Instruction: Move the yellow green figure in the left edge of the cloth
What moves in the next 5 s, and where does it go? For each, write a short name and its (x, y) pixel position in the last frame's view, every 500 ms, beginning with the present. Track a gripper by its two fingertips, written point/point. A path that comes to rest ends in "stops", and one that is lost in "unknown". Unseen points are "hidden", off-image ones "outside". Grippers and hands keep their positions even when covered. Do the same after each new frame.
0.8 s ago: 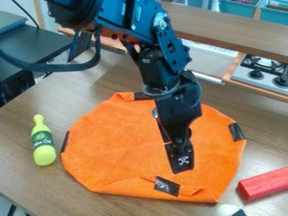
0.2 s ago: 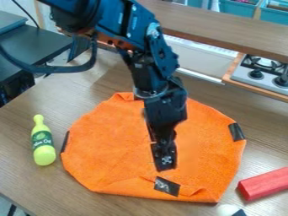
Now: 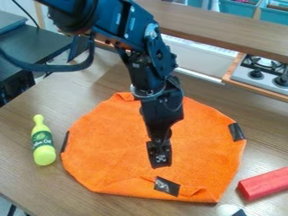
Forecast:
black robot gripper: (162, 166)/(157, 141) (147, 167)/(144, 141) (139, 168)/(137, 143) (141, 172)/(138, 146) (143, 175)/(139, 149) (114, 153)/(95, 137) (87, 147)/(56, 140) (66, 147)/(30, 146) (52, 146)/(14, 148) (48, 147)/(13, 150) (51, 150)/(23, 153)

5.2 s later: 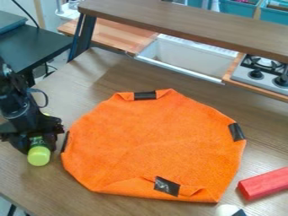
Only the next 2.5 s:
yellow green toy olive oil bottle: (40, 142) (48, 133) (70, 121) (90, 130) (95, 138) (95, 138)
black robot gripper: (52, 151)/(27, 153) (61, 142)/(38, 145) (84, 131)/(60, 134) (102, 139)/(77, 142) (111, 144)/(79, 147) (112, 136)/(80, 140)

